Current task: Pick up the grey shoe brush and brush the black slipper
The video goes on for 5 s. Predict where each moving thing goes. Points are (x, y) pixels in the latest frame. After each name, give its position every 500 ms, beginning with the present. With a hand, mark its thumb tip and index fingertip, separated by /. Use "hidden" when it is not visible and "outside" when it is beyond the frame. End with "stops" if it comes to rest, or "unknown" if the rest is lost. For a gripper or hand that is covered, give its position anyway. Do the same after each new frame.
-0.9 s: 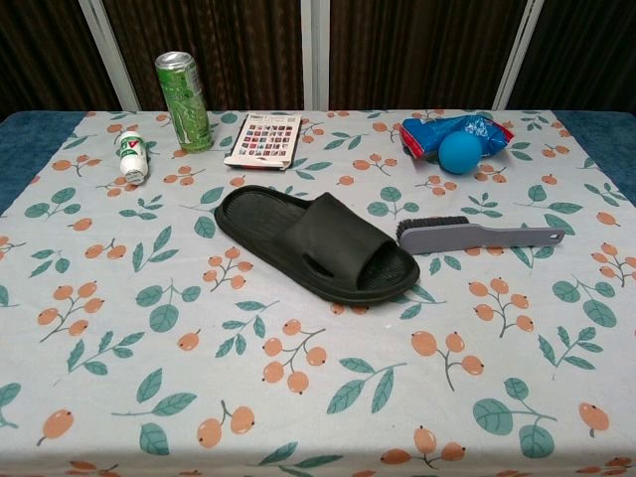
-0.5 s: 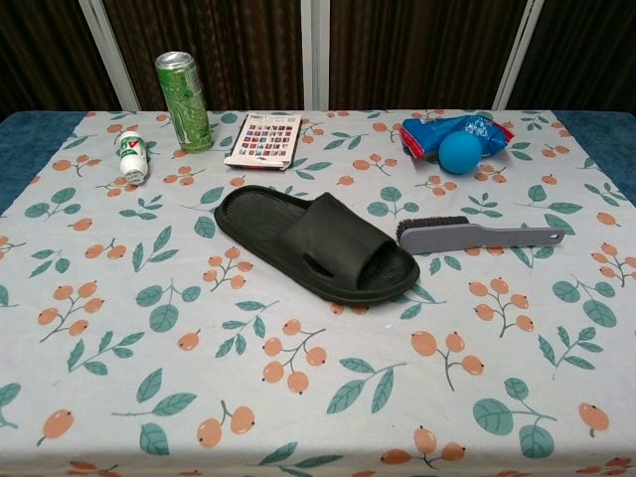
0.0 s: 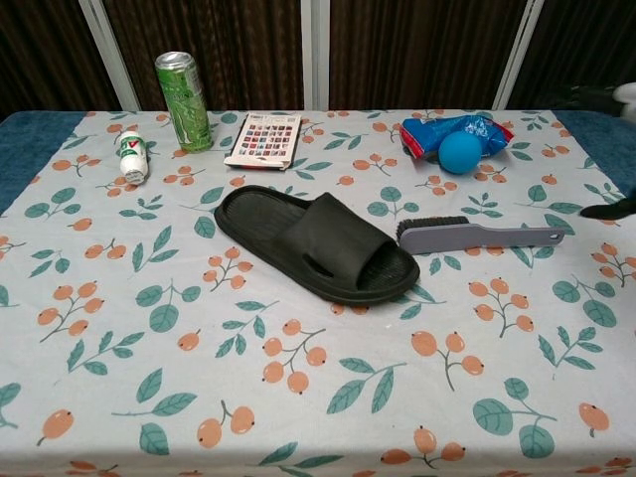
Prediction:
grey shoe brush: (473, 236) (473, 236) (469, 222) (465, 214) (465, 214) (465, 214) (465, 214) (465, 214) (460, 209) (448, 189) (459, 135)
right robot hand: (581, 213)/(542, 102) (459, 234)/(408, 144) (440, 224)/(394, 137) (445, 210)/(402, 131) (506, 217)/(466, 160) (522, 230)/(493, 189) (513, 243)/(492, 207) (502, 247)/(490, 219) (496, 248)/(489, 211) (485, 222)/(476, 203) (498, 166)/(486, 158)

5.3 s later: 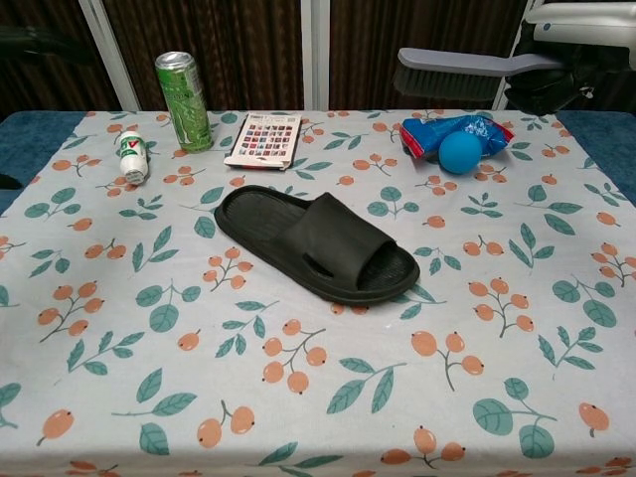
grey shoe brush: (487, 72) (485, 74) (461, 111) (427, 153) (392, 195) (396, 220) (384, 194) (403, 208) (397, 209) (442, 197) (478, 185)
left robot hand: (20, 186)/(91, 62) (183, 212)/(255, 143) (211, 233)/(276, 179) (224, 241)/(285, 197) (224, 241)/(286, 197) (222, 240)/(284, 197) (218, 238)/(282, 196) (216, 238)/(280, 195) (216, 237)/(279, 194) (217, 223)/(282, 166) (190, 191)/(251, 113)
right robot hand: (527, 107)/(513, 98) (530, 105)/(515, 96) (506, 139)/(492, 130) (473, 174)/(458, 164) (441, 207)/(421, 197) (448, 233)/(427, 222) (436, 211)/(414, 200) (455, 224)/(433, 213) (448, 227)/(428, 217) (494, 219)/(472, 208) (523, 206)/(506, 192)

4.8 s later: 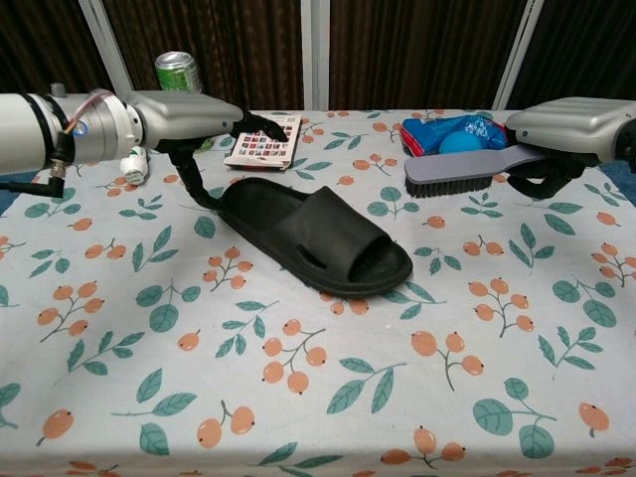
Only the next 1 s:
grey shoe brush: (484, 167) (470, 212) (482, 223)
left robot hand: (220, 208)/(286, 139) (146, 166)/(198, 75) (118, 160)/(172, 65)
right robot hand: (537, 195)/(514, 183) (502, 224)/(494, 205) (523, 232)/(468, 160)

